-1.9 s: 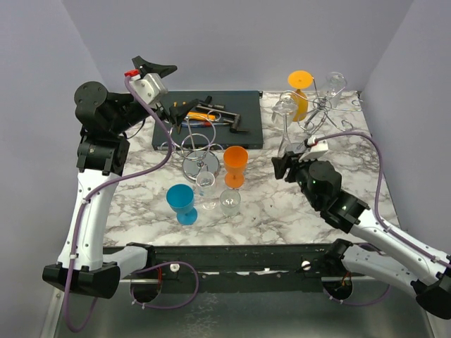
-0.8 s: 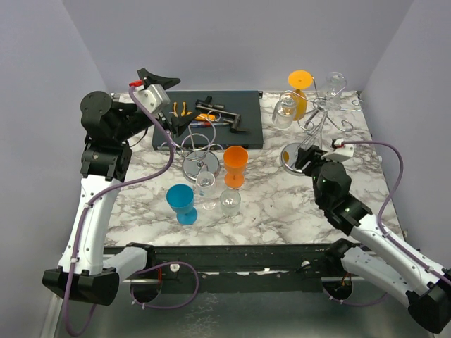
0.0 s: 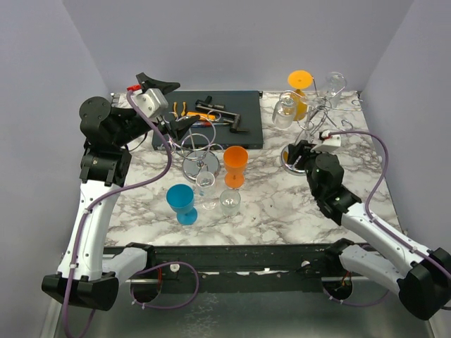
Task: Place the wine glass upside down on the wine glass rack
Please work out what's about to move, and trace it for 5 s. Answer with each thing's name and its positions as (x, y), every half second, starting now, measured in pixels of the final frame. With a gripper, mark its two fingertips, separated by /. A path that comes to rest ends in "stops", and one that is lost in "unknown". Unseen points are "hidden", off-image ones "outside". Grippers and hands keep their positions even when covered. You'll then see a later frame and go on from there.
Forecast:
robot's left gripper: (180, 84)/(199, 114) (180, 85)/(200, 114) (181, 85)/(200, 115) (181, 85)/(201, 114) (181, 85)/(201, 115) (181, 86)/(201, 115) (182, 90)/(202, 112) (182, 97)/(202, 117) (183, 98)/(202, 118) (217, 78)/(235, 99) (278, 81)/(294, 103)
robot's right gripper: (292, 144)/(308, 146) (288, 144)/(303, 144) (285, 150)/(299, 148) (289, 155)/(303, 154) (286, 156)/(303, 158) (290, 155)/(311, 159) (310, 147)/(331, 146) (284, 88)/(311, 86) (331, 64)/(358, 65) (356, 84)/(378, 93) (359, 95)/(377, 105)

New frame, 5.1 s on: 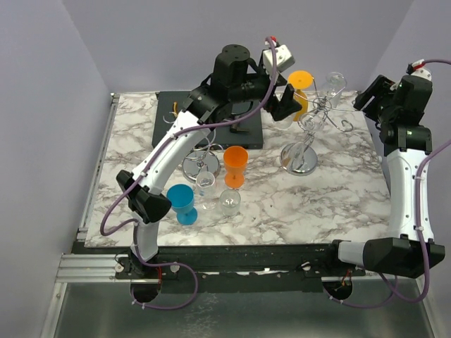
robot's left gripper: (284, 81)/(299, 104) (308, 79)/(324, 102) (315, 80)/(332, 104) (313, 78)/(331, 100) (316, 83)/(330, 100) (316, 84)/(330, 104) (315, 86)/(329, 106) (318, 84)/(328, 102) (324, 93)/(328, 104) (325, 96)/(328, 103) (328, 100)/(328, 102)
robot's right gripper: (359, 97)/(376, 107) (362, 100)/(375, 109) (361, 101)/(370, 110) (360, 102)/(368, 110) (359, 105)/(366, 113) (360, 103)/(366, 113) (364, 97)/(368, 107) (362, 99)/(364, 104) (362, 103)/(363, 104) (365, 105)/(366, 106) (369, 110)/(370, 112)

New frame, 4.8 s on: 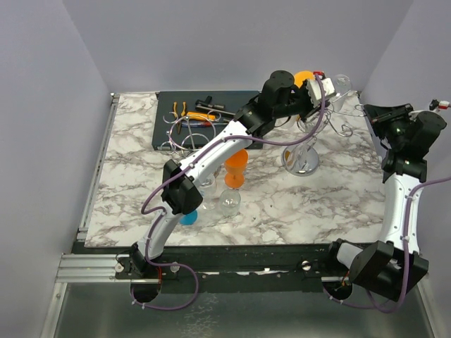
robot's left gripper: (327, 100)/(328, 102) (329, 99)/(330, 101) (330, 98)/(331, 100) (332, 91)/(336, 107) (329, 77)/(337, 100) (277, 50)/(299, 74) (200, 73)/(227, 92) (155, 91)/(186, 106) (160, 103)/(189, 118) (165, 105)/(193, 120) (168, 107)/(195, 123)
robot's right gripper: (368, 107)/(368, 109) (370, 113)/(371, 114) (370, 113)/(370, 114) (371, 108)/(373, 115) (376, 95)/(383, 113) (388, 64)/(401, 82) (238, 52)/(264, 50) (212, 128)/(238, 118) (224, 187)/(245, 178) (226, 197)/(245, 191) (228, 200)/(244, 195)

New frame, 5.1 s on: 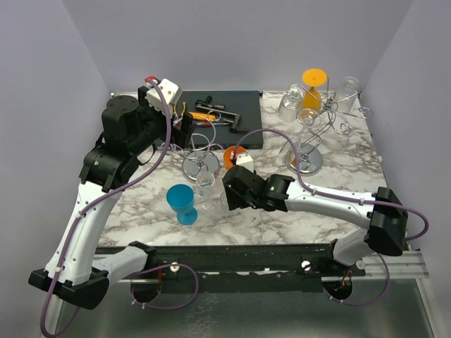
clear ribbed wine glass: (230, 201) (230, 201) (230, 201) (240, 193) (246, 161) (246, 138) (240, 137) (234, 137) (231, 133) (227, 140) (229, 146)
robot's left gripper: (169, 107)/(196, 124) (171, 109)/(198, 126) (172, 111)/(198, 128) (178, 115)/(202, 133) (194, 125)/(213, 144) (209, 135)/(224, 151) (219, 133)/(226, 143) (221, 134)/(222, 136) (217, 115)/(218, 117) (219, 120)/(219, 123) (222, 125)/(222, 127)
robot's right gripper: (229, 200)/(244, 196) (230, 202)/(241, 199) (234, 203)/(237, 202) (245, 189)/(249, 188) (261, 149)/(265, 148) (256, 131)/(259, 130) (245, 135)/(248, 134) (234, 137)/(247, 133) (243, 162)/(265, 151) (220, 160)/(242, 144) (217, 160)/(232, 147)

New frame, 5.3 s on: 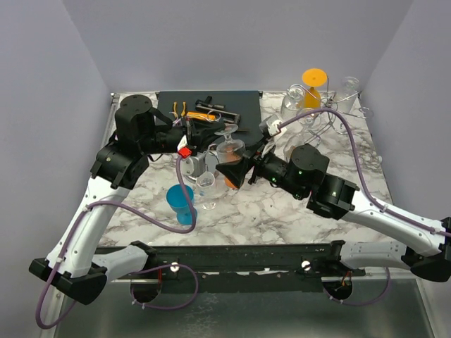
clear ribbed wine glass: (230, 149) (250, 131) (275, 103) (329, 76) (373, 92) (376, 122) (360, 139) (354, 127) (355, 133) stops
robot's left gripper: (225, 128)/(225, 130) (215, 103)/(222, 141) (198, 99)/(218, 127) (194, 104)/(216, 129) (194, 102)/(216, 127) (197, 104)/(219, 127) (199, 105)/(220, 129) (202, 114)/(221, 138) (203, 118)/(221, 142) (204, 124)/(221, 149) (204, 134)/(219, 160)
robot's right gripper: (220, 162)/(235, 149) (244, 153)/(263, 142) (278, 117)/(302, 111) (302, 70)/(328, 68) (352, 100)/(378, 105) (344, 140)/(367, 146) (343, 147)/(365, 154) (338, 137)/(360, 143) (340, 142)/(360, 148) (339, 138)/(359, 143) (339, 132)/(360, 137)

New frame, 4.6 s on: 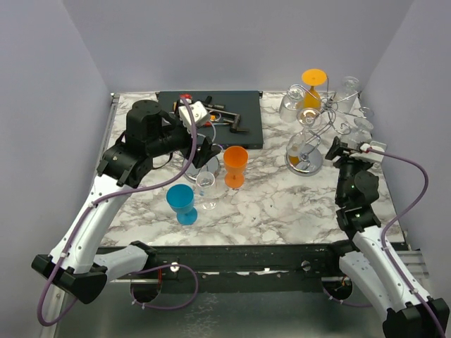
clear ribbed wine glass: (357, 135) (353, 132) (347, 132) (336, 131) (331, 127) (332, 130) (338, 135) stops
robot's left gripper: (205, 126)/(221, 150) (205, 136)/(219, 161) stops
robot's right gripper: (340, 136)/(360, 142) (337, 133)/(358, 137) (335, 130)/(356, 133) (322, 129)/(342, 128) (317, 131)/(337, 128) (319, 133)/(339, 129) (323, 139)/(344, 136) (328, 140)/(348, 140) (324, 140)/(348, 141) (334, 136)/(364, 136) (340, 98)/(368, 98)

